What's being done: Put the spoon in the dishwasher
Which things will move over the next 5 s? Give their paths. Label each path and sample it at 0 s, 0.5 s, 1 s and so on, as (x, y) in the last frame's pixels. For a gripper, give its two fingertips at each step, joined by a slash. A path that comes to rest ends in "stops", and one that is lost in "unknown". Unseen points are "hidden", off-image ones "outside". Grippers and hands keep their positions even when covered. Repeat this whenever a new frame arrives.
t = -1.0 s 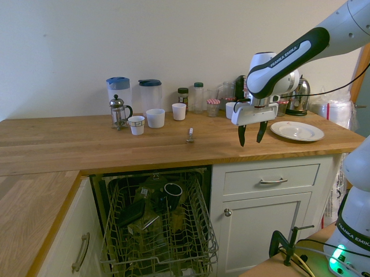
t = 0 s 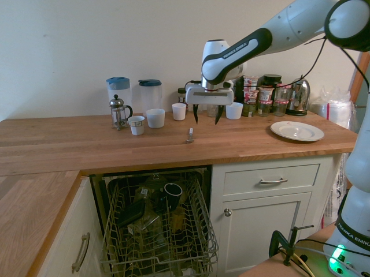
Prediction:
metal spoon with white handle: (190, 136) (190, 136) (190, 136) (190, 136) (190, 136) (191, 136) (187, 134) (176, 132) (169, 155) (173, 175) (178, 194)
robot gripper with black fingers: (197, 123)/(216, 124) (185, 131)/(204, 131) (182, 136)/(200, 137) (182, 138)/(198, 138) (185, 138)/(196, 138) (188, 138)/(194, 138) (186, 136)/(188, 136) (175, 136)/(178, 136) (168, 158)/(171, 158) (172, 178)/(175, 177) (176, 197)/(180, 196)

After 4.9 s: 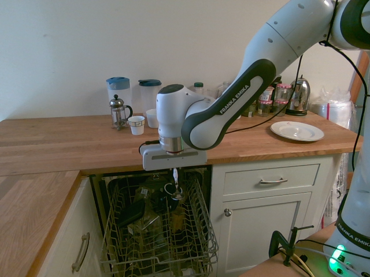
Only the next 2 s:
metal spoon with white handle: (177, 185) (180, 217) (183, 230) (184, 232) (178, 242)
robot gripper with black fingers: (175, 188)/(179, 188) (178, 219)/(182, 219) (181, 232)/(185, 232) (183, 233)/(187, 232) (180, 233)/(193, 231)

